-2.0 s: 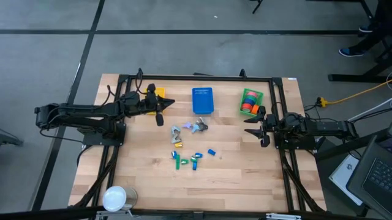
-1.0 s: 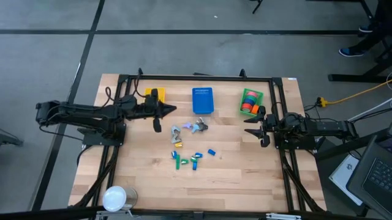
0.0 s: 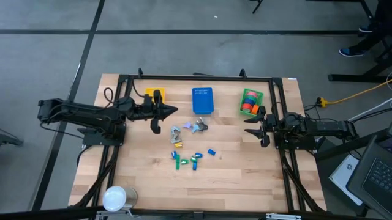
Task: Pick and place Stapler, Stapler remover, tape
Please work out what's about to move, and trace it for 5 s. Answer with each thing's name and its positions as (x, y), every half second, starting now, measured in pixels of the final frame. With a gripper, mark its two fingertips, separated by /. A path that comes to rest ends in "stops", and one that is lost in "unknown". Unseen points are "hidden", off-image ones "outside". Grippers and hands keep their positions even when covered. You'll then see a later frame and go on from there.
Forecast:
robot's left gripper: (177, 108)/(177, 108) (182, 115)/(182, 115) (192, 116)/(192, 117) (190, 116)/(191, 118) (188, 121)/(189, 123) (188, 119)/(188, 124) (189, 120)/(189, 125) (191, 121)/(191, 126) (191, 126)/(191, 126) (189, 126)/(189, 127) (187, 126)/(185, 132)

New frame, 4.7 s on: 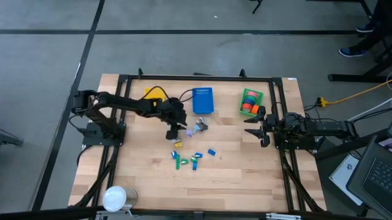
purple staple remover: (189, 133) (189, 133) (189, 133) (190, 132) (191, 123) (187, 107) (176, 98) (165, 94) (156, 94) hidden hidden
robot's left gripper: (187, 126)/(186, 130) (188, 126)/(186, 132) (189, 129)/(187, 135) (188, 132)/(188, 133) (190, 122)/(190, 123) (185, 106)/(186, 108) (173, 98)/(174, 99) (163, 94)/(164, 95) (154, 96)/(156, 97) (154, 97)/(155, 98) (159, 97)/(160, 98)

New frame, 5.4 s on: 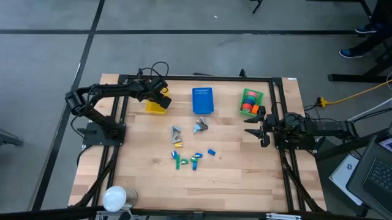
robot's left gripper: (158, 96)/(160, 98) (160, 93)/(164, 95) (175, 106)/(177, 111) (180, 125)/(180, 129) (178, 135)/(179, 138) (174, 131)/(175, 135) (174, 131)/(175, 136) (176, 134)/(177, 137) (176, 135)/(176, 136) (177, 135)/(177, 135) (177, 131)/(177, 134)

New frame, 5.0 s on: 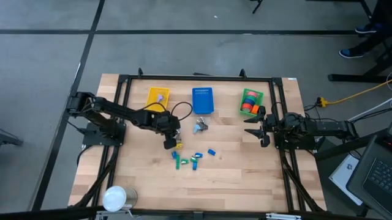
robot's left gripper: (177, 131)/(177, 134) (172, 134)/(173, 139) (171, 139)/(173, 144) (172, 140)/(175, 148) (174, 138)/(177, 146) (175, 138)/(176, 141) (173, 132)/(174, 135) (163, 106)/(165, 108) (156, 101)/(158, 102) (157, 99)/(160, 102) (160, 97)/(164, 101)

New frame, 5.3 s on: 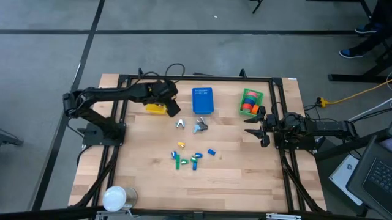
robot's left gripper: (172, 97)/(176, 102) (182, 109)/(183, 115) (180, 107)/(184, 111) (176, 111)/(180, 115) (176, 115)/(180, 118) (176, 115)/(180, 118) (176, 119)/(180, 122) (176, 119)/(180, 121) (176, 120)/(180, 123) stops

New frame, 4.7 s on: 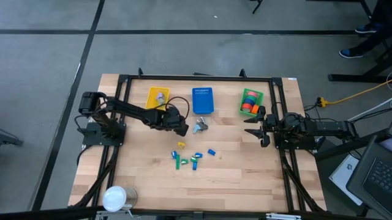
light gray staple remover: hidden hidden hidden hidden (176, 102) (175, 98) (172, 94) (169, 90) hidden hidden hidden
robot's left gripper: (174, 122)/(179, 124) (179, 124)/(180, 125) (180, 123)/(180, 124) (179, 114)/(180, 114) (174, 104)/(174, 104) (171, 97)/(172, 97) (169, 93)/(170, 93) (166, 90)/(166, 90) (154, 93)/(154, 93) stops

